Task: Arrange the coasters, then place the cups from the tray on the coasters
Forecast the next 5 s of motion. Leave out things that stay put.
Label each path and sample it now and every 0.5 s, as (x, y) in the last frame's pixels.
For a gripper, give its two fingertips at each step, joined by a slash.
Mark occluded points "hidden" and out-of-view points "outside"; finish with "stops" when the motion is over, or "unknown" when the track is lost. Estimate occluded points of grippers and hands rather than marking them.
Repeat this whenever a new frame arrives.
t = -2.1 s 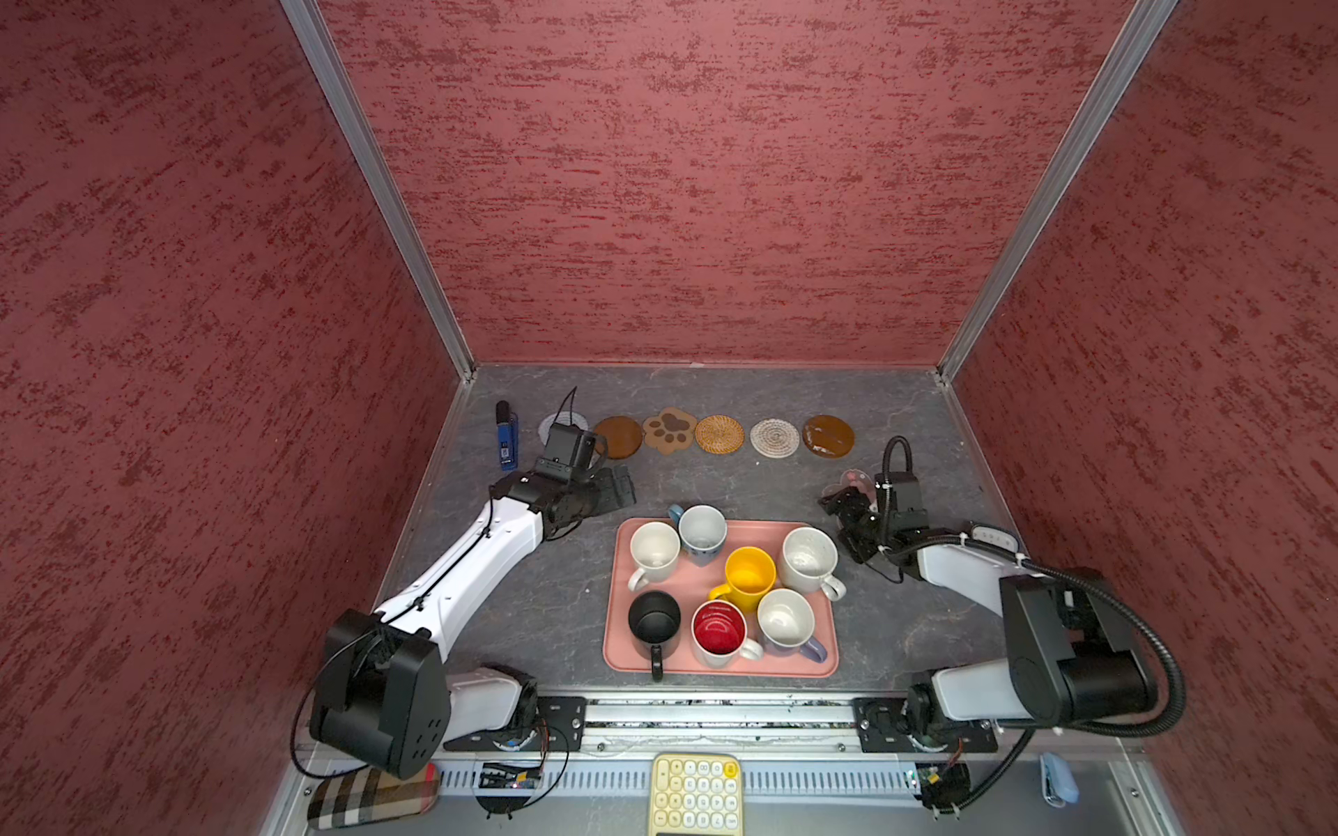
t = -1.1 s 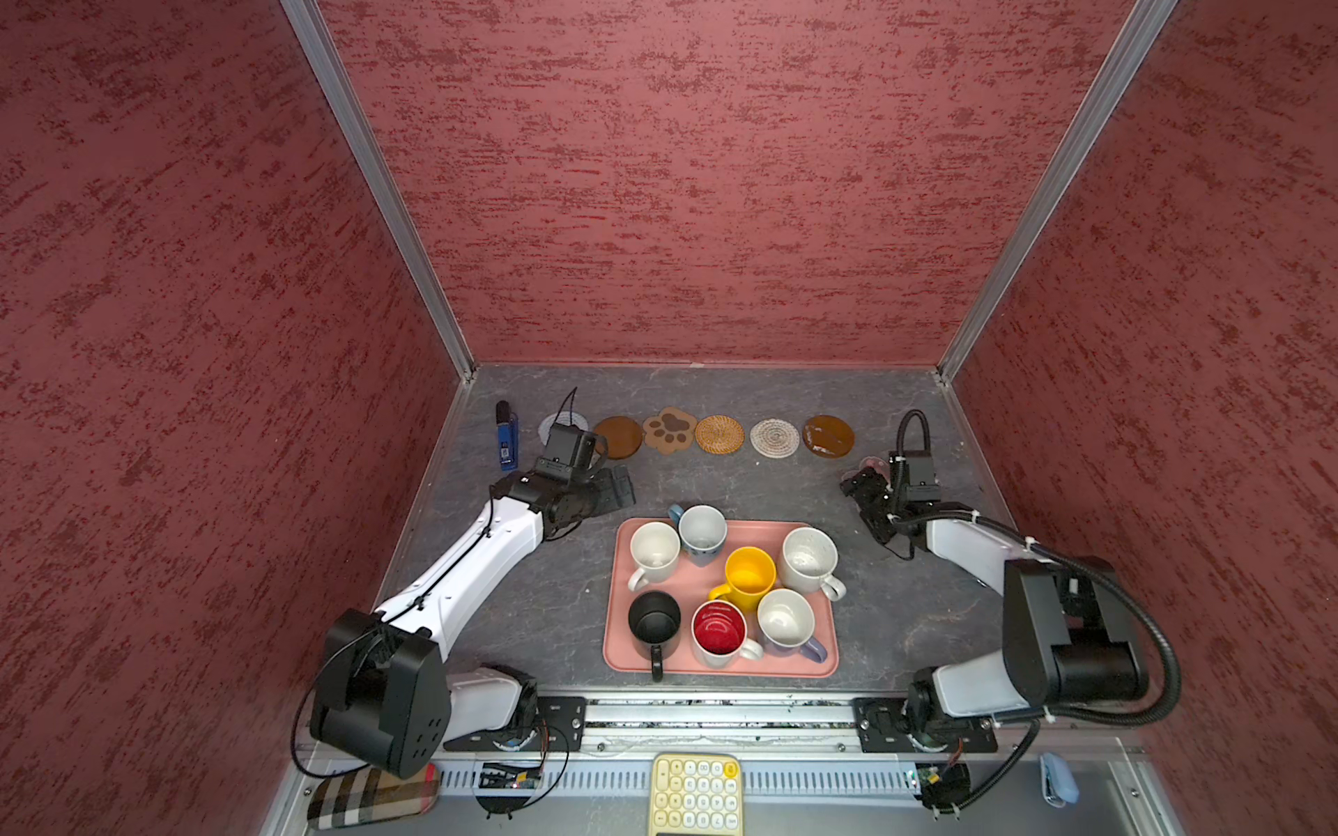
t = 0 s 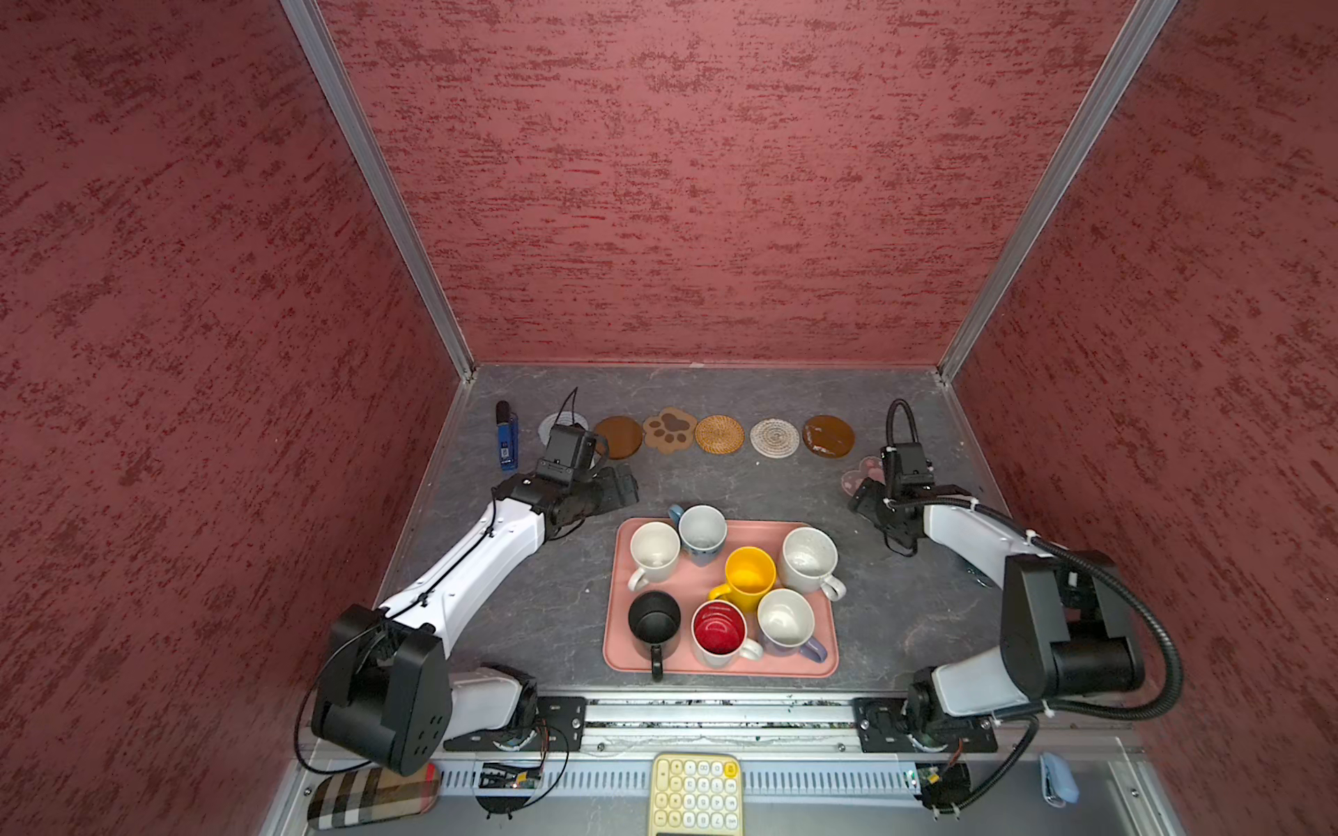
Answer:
pink flower-shaped coaster: (874, 479) (874, 479) (882, 466) (891, 454) (895, 441) stops
robot's left gripper: (588, 501)/(635, 486) (588, 506)/(635, 491) (590, 509)/(636, 494) (594, 508)/(640, 493) (594, 509)/(640, 494) (590, 509)/(635, 493) (584, 526)/(628, 510) (583, 550)/(619, 539) (591, 568)/(617, 560) (603, 570)/(628, 562) (612, 571)/(631, 565)
robot's right gripper: (859, 503)/(895, 527) (856, 513)/(895, 534) (869, 500)/(904, 519) (876, 477)/(908, 493) (877, 457)/(908, 471) (880, 449)/(906, 461) (862, 460)/(888, 472) (843, 524)/(866, 536) (831, 545)/(852, 555) (822, 544)/(841, 553) (817, 540)/(830, 545)

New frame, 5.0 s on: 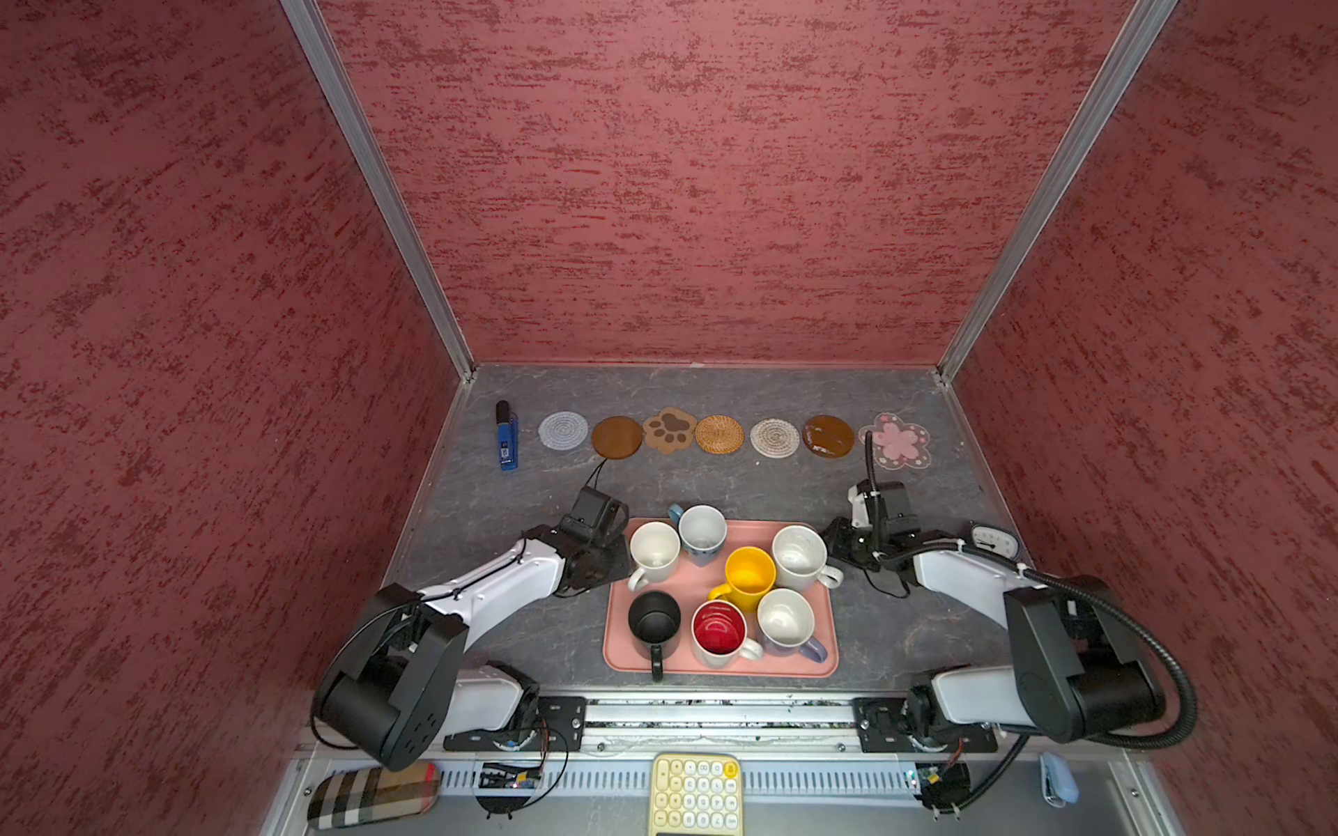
pink tray: (721, 598) (721, 598) (721, 598) (724, 589) (727, 567) (723, 543) stops
cream white mug: (654, 552) (654, 552) (654, 552) (657, 543) (661, 523) (663, 499) stops
black mug: (654, 623) (654, 623) (654, 623) (659, 613) (663, 589) (663, 562) stops
light blue mug: (700, 533) (700, 533) (700, 533) (703, 524) (705, 507) (705, 485) stops
wide white mug: (801, 556) (796, 554) (793, 554) (792, 545) (788, 523) (784, 501) stops
yellow mug: (746, 577) (746, 577) (744, 577) (744, 570) (744, 548) (742, 524) stops
white mug with red interior: (719, 633) (719, 633) (719, 633) (722, 624) (725, 598) (723, 572) stops
white mug with lavender handle: (788, 621) (788, 621) (788, 621) (790, 611) (790, 585) (786, 560) stops
robot's left gripper: (612, 571)/(631, 565) (616, 569)/(623, 567) (617, 568)/(619, 567) (620, 562)/(622, 561) (624, 541)/(625, 541) (627, 515)/(629, 514) (625, 513)/(630, 512) (604, 497)/(627, 488) (599, 525)/(624, 518) (610, 521)/(633, 517) (623, 514)/(644, 513)
robot's right gripper: (817, 540)/(831, 546) (815, 539)/(824, 543) (814, 539)/(817, 540) (814, 532)/(817, 533) (812, 512)/(815, 512) (811, 491)/(814, 492) (810, 491)/(816, 493) (820, 484)/(837, 491) (835, 507)/(853, 513) stops

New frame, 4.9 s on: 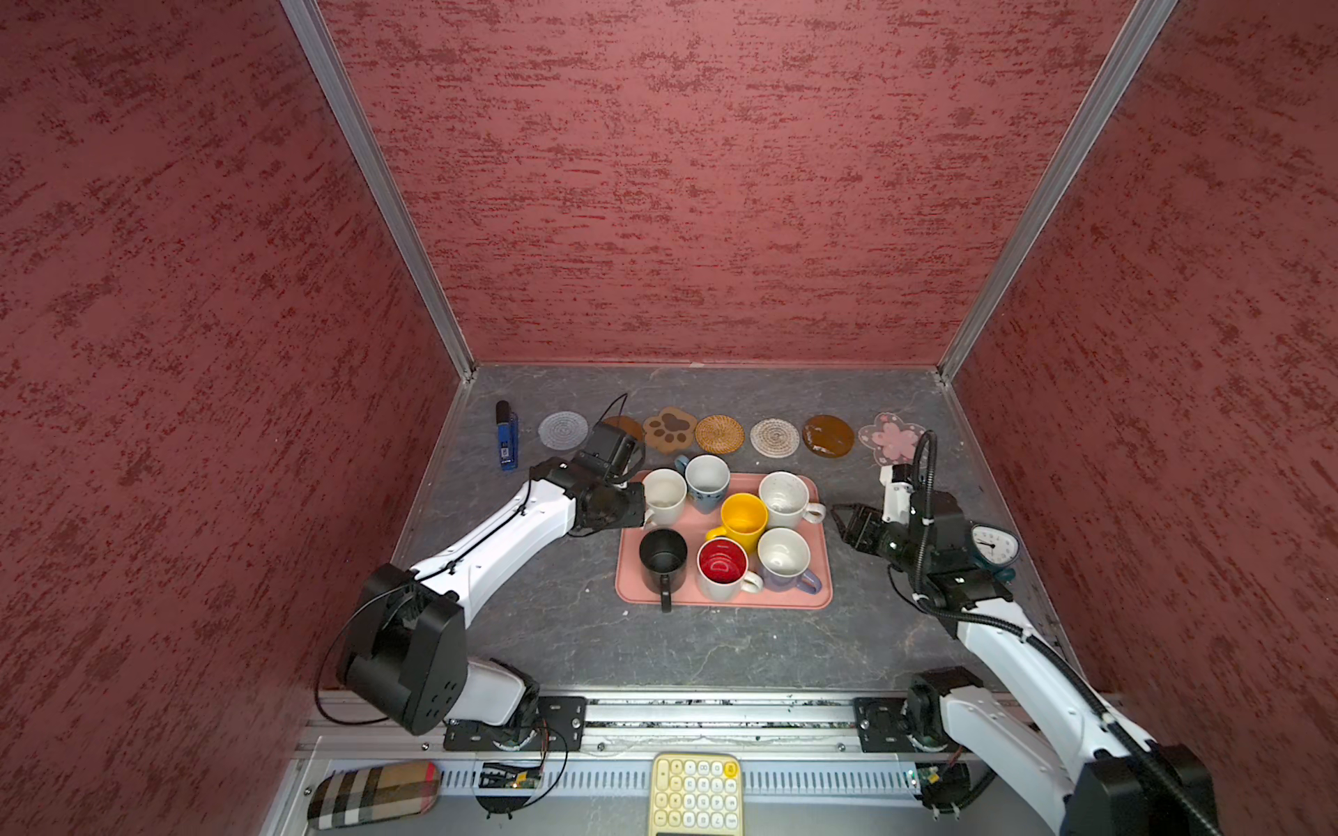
cream white mug: (663, 497) (665, 495) (659, 490) (645, 476) (631, 462) (623, 454) hidden hidden hidden hidden hidden
robot's left gripper: (621, 515)/(643, 514) (628, 517)/(651, 517) (636, 524)/(651, 525) (640, 525)/(647, 525) (627, 518)/(634, 519) (599, 465)/(606, 464) (561, 434)/(567, 432) (550, 425)/(556, 423) (555, 422)/(561, 420) (564, 429)/(569, 427) (563, 433)/(569, 431)
robot's right gripper: (831, 508)/(853, 515) (828, 507)/(850, 514) (825, 507)/(847, 513) (825, 506)/(847, 513) (822, 504)/(850, 512) (816, 452)/(847, 462) (806, 410)/(834, 422) (790, 392)/(814, 406) (782, 400)/(806, 414) stops

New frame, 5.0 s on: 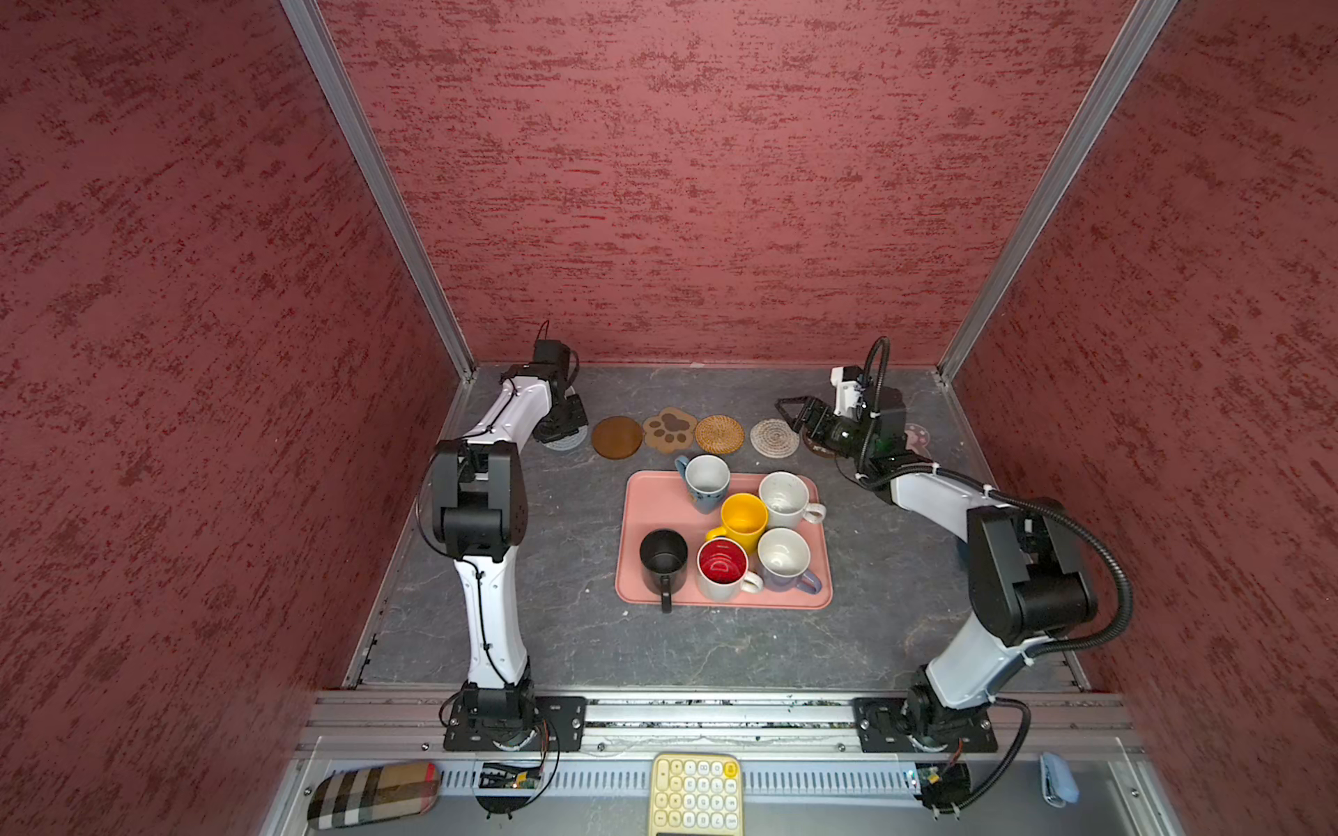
robot's left gripper: (563, 433)/(569, 431) (560, 433)/(565, 431) (559, 428)/(565, 427) (559, 437)/(564, 435) (559, 440)/(565, 438) (550, 437)/(569, 431) (534, 422)/(577, 409) (576, 450)/(613, 446) (606, 511)/(640, 512) (626, 553)/(655, 555) (646, 585)/(673, 587)
robot's right gripper: (779, 402)/(802, 415) (778, 403)/(800, 416) (777, 402)/(800, 415) (777, 402)/(799, 416) (776, 404)/(798, 418) (776, 404)/(798, 418) (778, 405)/(802, 418) (778, 409)/(808, 419) (786, 446)/(820, 455) stops

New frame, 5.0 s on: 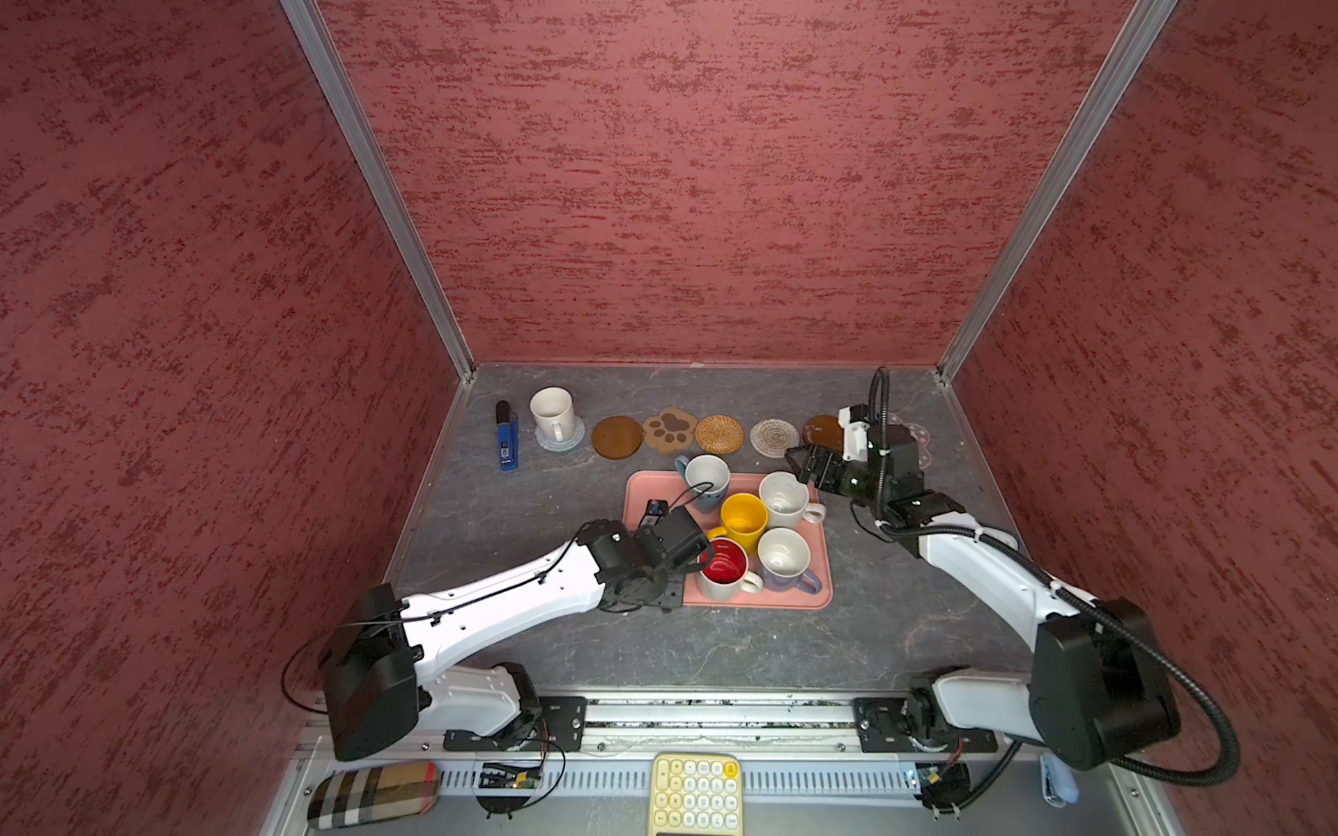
black mug: (663, 558) (663, 558) (663, 557) (665, 550) (663, 543) (640, 512) (617, 465) (613, 432) (614, 419) stops
robot's left gripper: (646, 585)/(673, 587) (656, 589)/(677, 590) (658, 578)/(671, 578) (659, 570)/(668, 570) (652, 570)/(661, 570) (628, 538)/(637, 538) (604, 493)/(612, 492) (610, 456)/(618, 454) (612, 439)/(619, 438) stops
robot's right gripper: (786, 453)/(821, 463) (785, 455)/(821, 464) (786, 457)/(822, 465) (785, 459)/(821, 467) (785, 459)/(822, 466) (785, 460)/(822, 467) (775, 448)/(811, 455) (760, 430)/(796, 438) (751, 423)/(786, 430) stops

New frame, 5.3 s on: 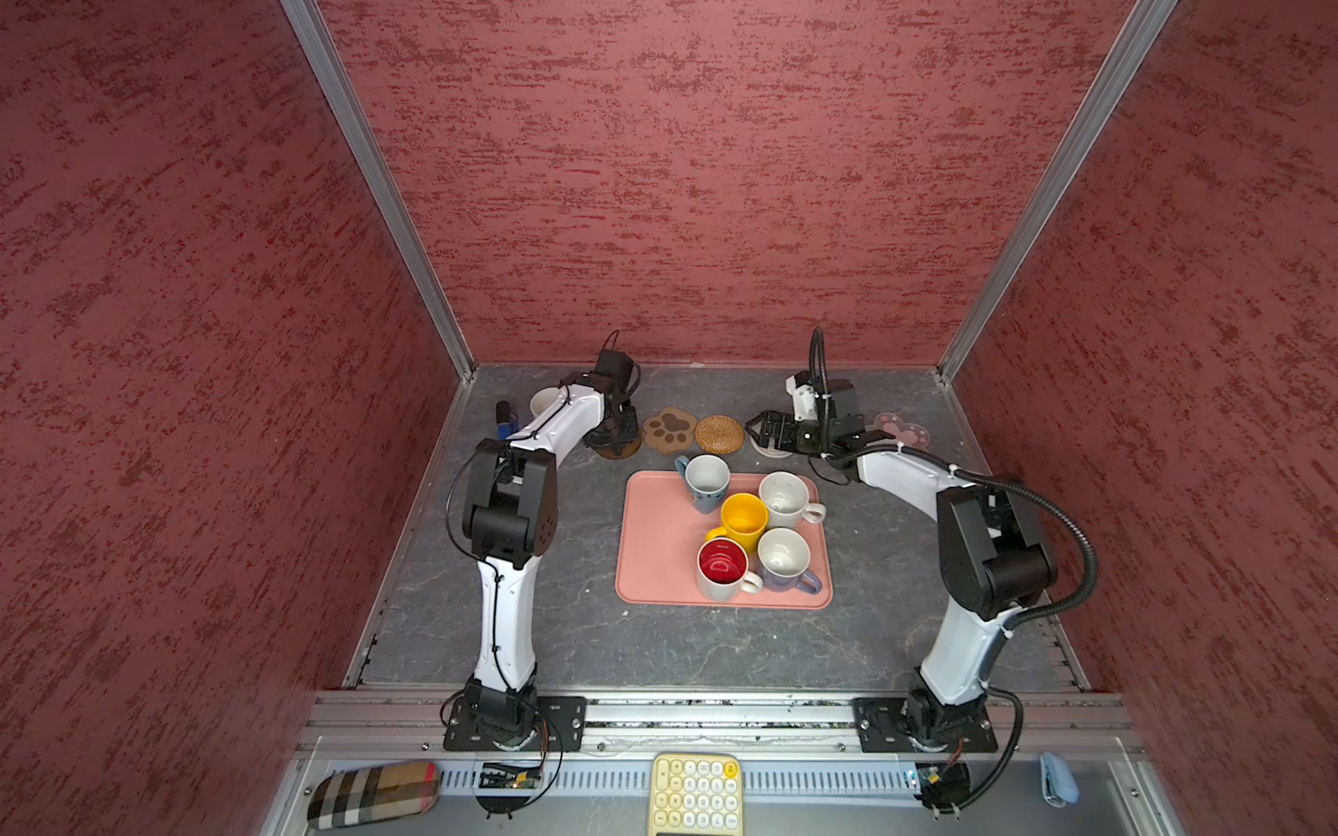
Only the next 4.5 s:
robot's left gripper: (613, 441)/(620, 440) (604, 433)/(634, 429) (592, 412)/(637, 406) (610, 450)/(659, 449) (606, 492)/(654, 489) (603, 501)/(651, 498) (604, 498)/(652, 495) (600, 503)/(647, 499) stops
robot's right gripper: (748, 425)/(782, 432) (748, 425)/(782, 431) (757, 408)/(791, 413) (765, 449)/(797, 449) (741, 525)/(768, 516) (742, 560)/(759, 550) (739, 578)/(755, 567) (739, 581)/(754, 570) (728, 583)/(742, 571) (729, 589)/(742, 578)

